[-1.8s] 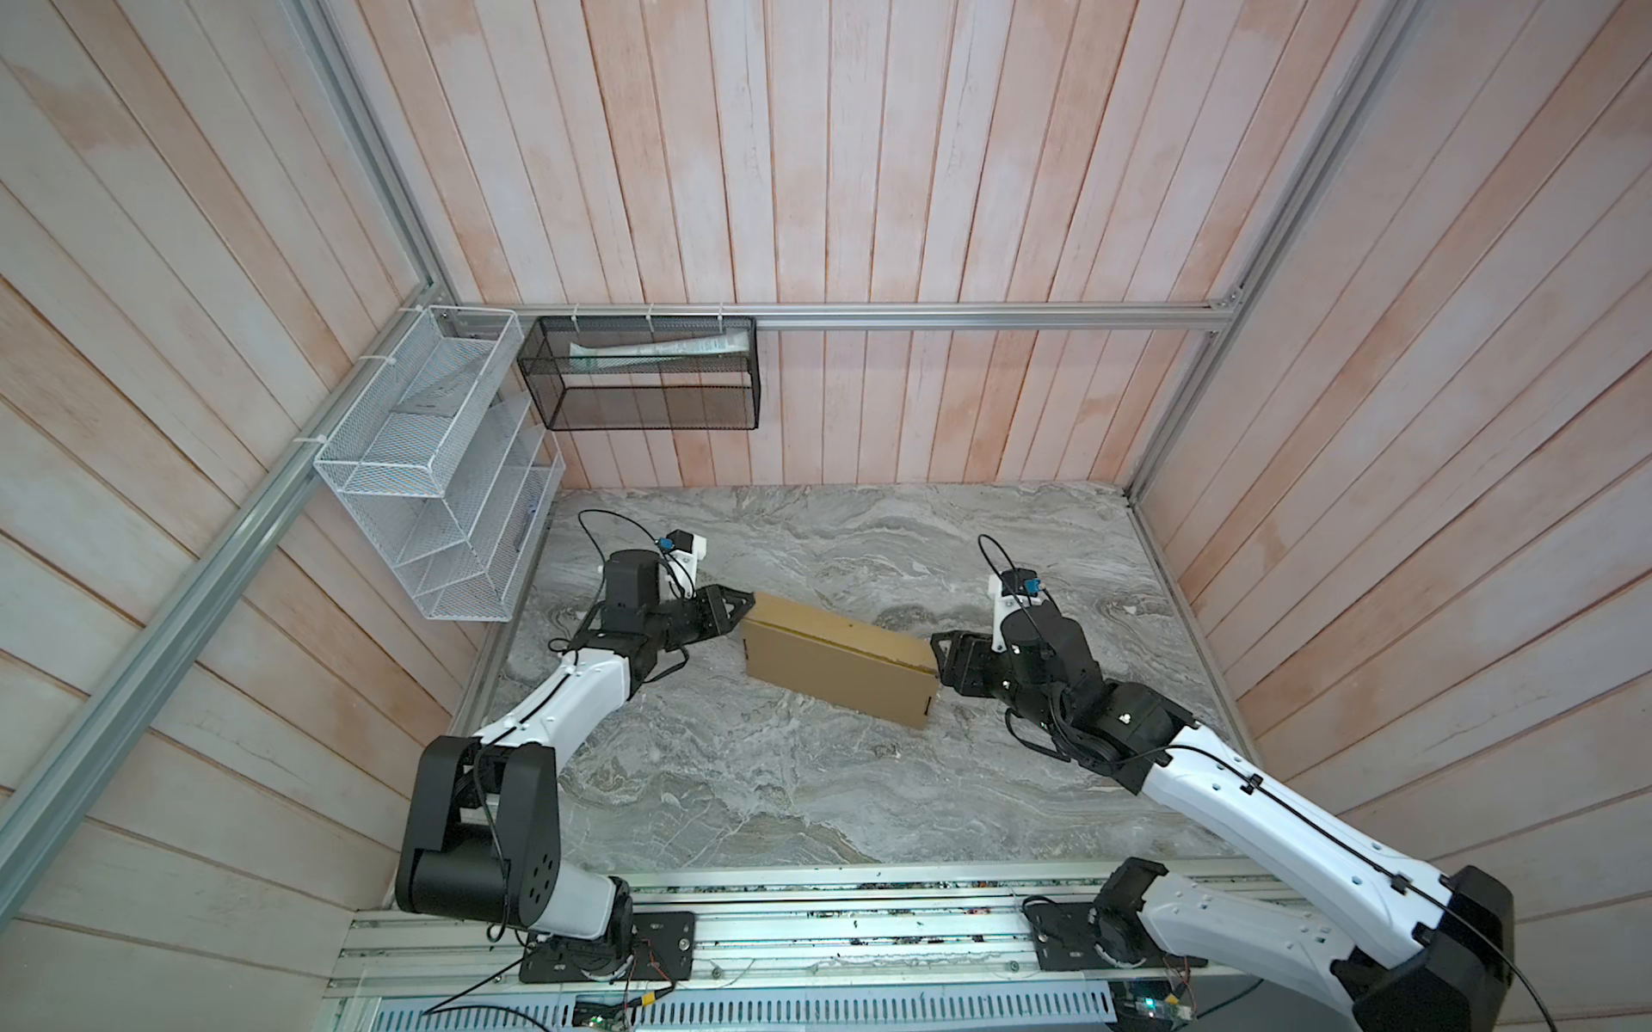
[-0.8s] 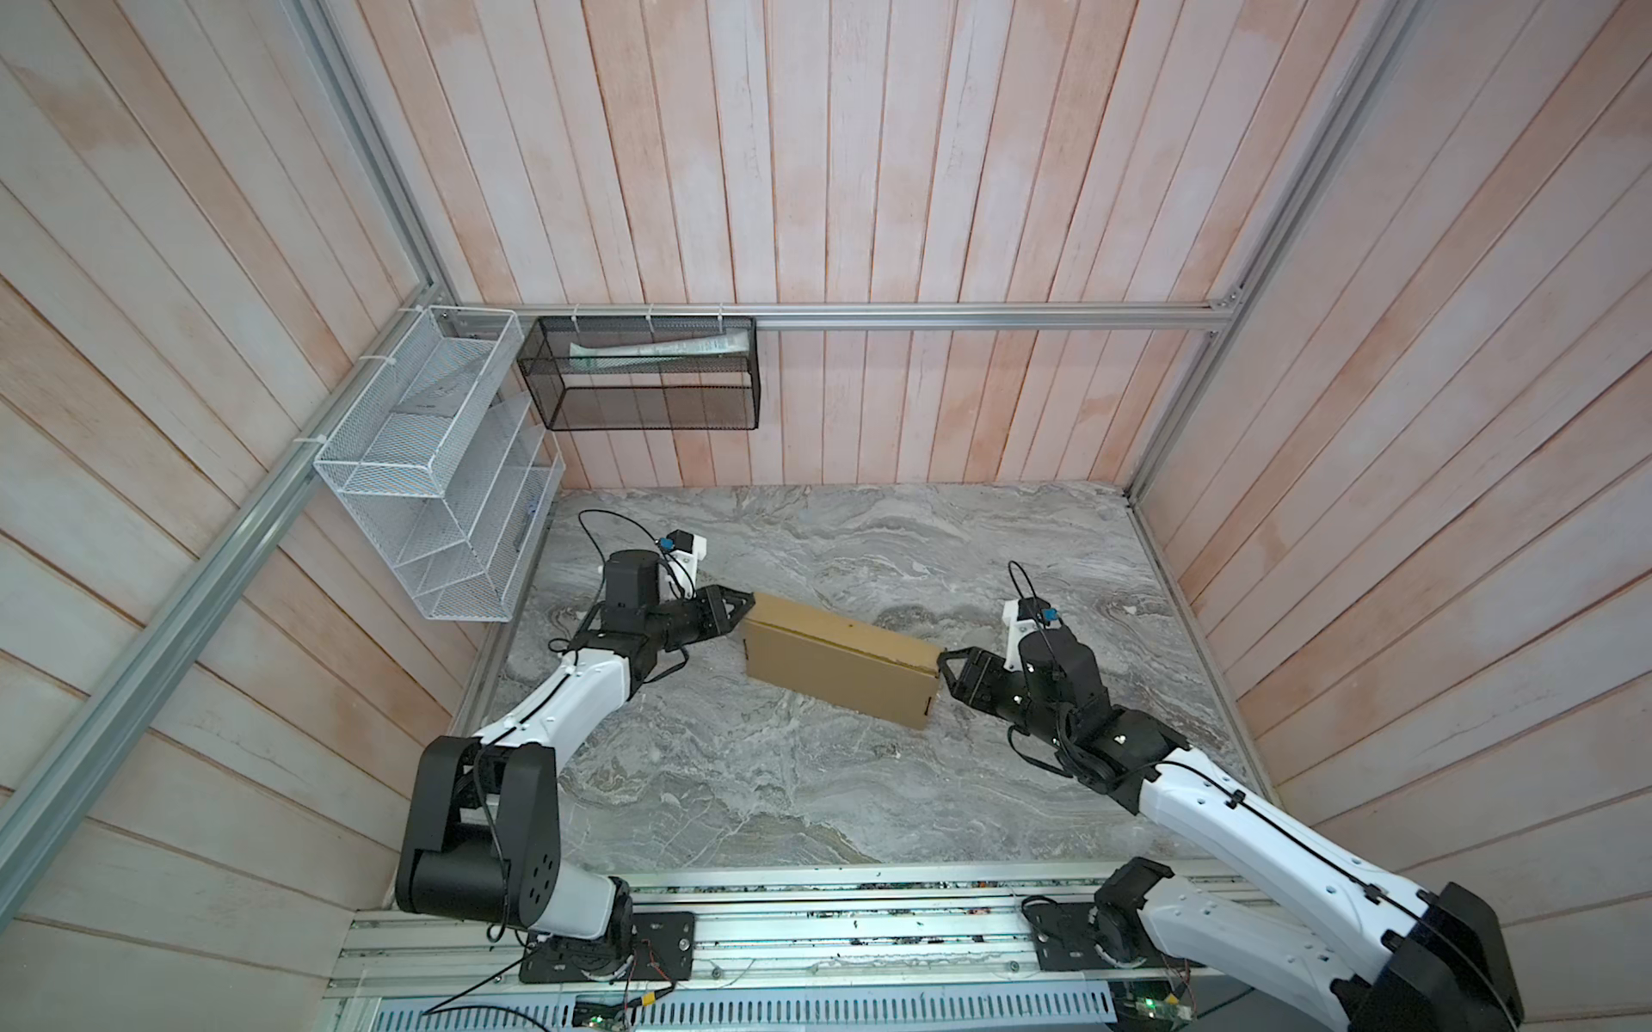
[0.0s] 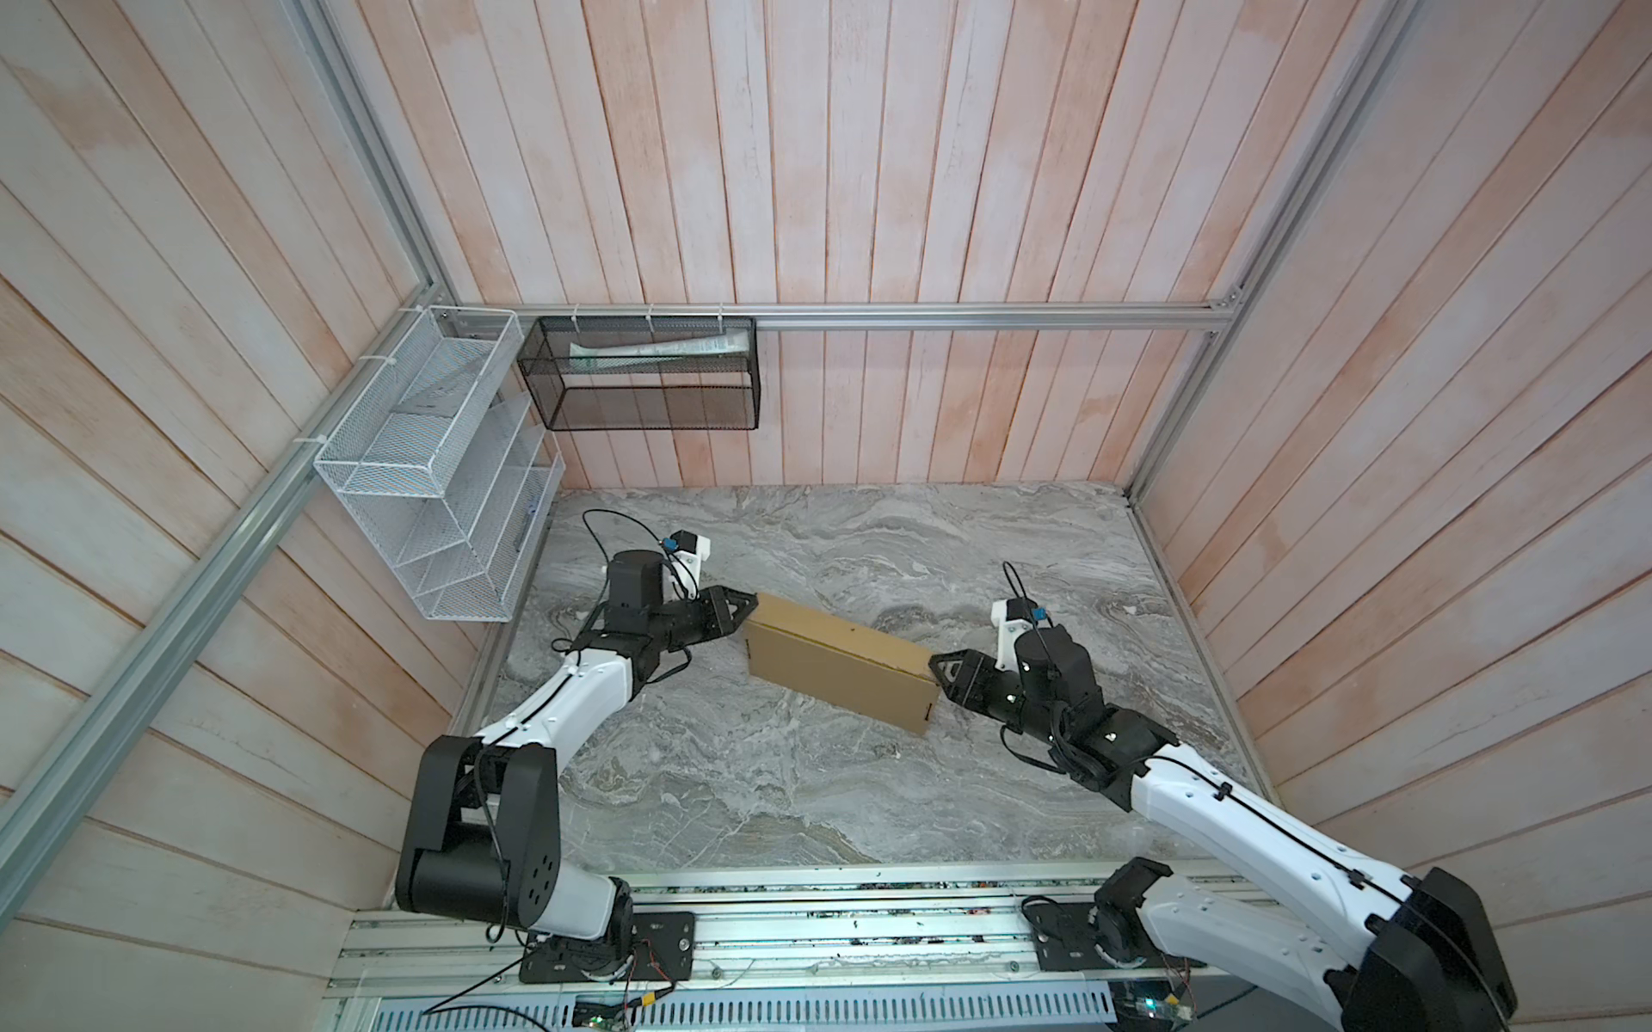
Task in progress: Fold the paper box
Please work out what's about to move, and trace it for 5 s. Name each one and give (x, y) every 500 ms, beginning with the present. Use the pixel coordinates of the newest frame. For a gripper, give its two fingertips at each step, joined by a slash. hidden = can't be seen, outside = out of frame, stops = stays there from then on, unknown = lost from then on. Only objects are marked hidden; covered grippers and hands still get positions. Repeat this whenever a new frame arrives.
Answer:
robot's left gripper: (747, 605)/(756, 602) (748, 605)/(757, 602) (751, 604)/(754, 603) (736, 612)/(746, 608) (736, 600)/(746, 595) (742, 611)/(751, 606) (742, 622)/(750, 618) (741, 625)/(748, 622) (738, 634)/(745, 632) stops

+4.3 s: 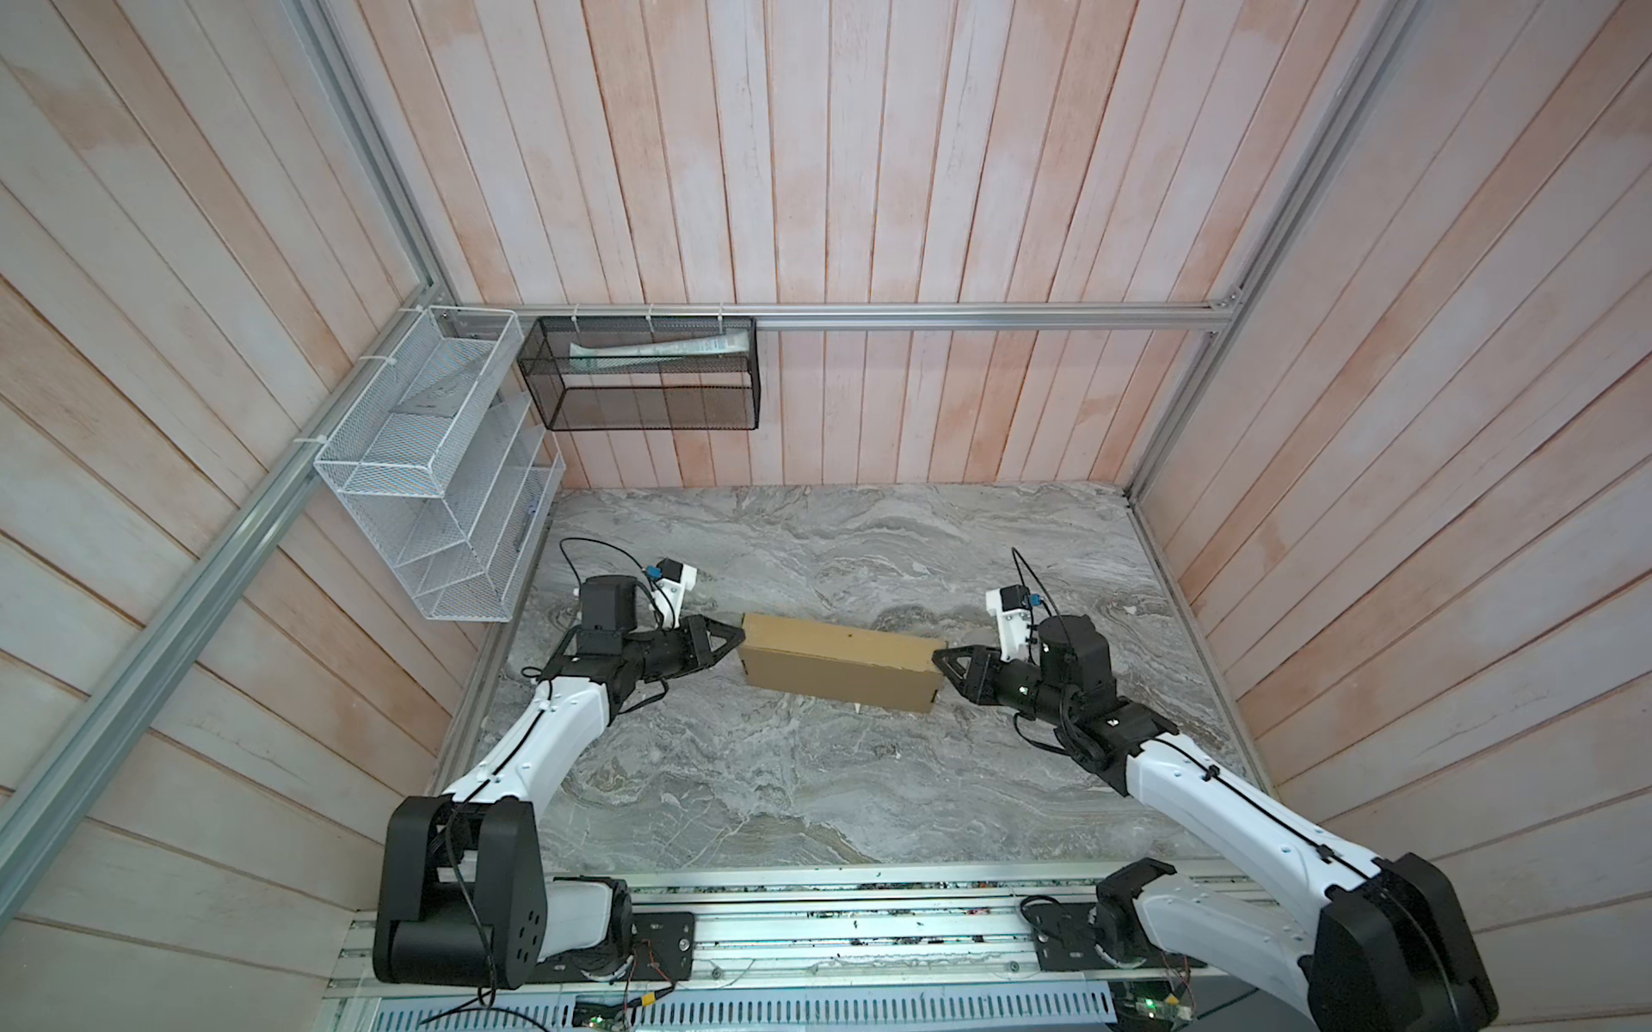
robot's left gripper: (738, 639)/(744, 636) (737, 644)/(743, 641) (738, 655)/(744, 653) (742, 678)/(749, 676) (716, 668)/(740, 657) (674, 649)/(722, 630) (619, 655)/(677, 636) (585, 663)/(646, 645) (576, 641)/(636, 625) (597, 625)/(657, 620) (611, 623)/(671, 623)
robot's right gripper: (935, 656)/(945, 657) (936, 659)/(946, 660) (939, 667)/(950, 667) (949, 685)/(964, 686) (959, 674)/(979, 675) (996, 652)/(1045, 657) (1036, 633)/(1093, 648) (1066, 619)/(1128, 636) (1063, 623)/(1126, 636) (1073, 622)/(1136, 635) (1077, 617)/(1139, 630)

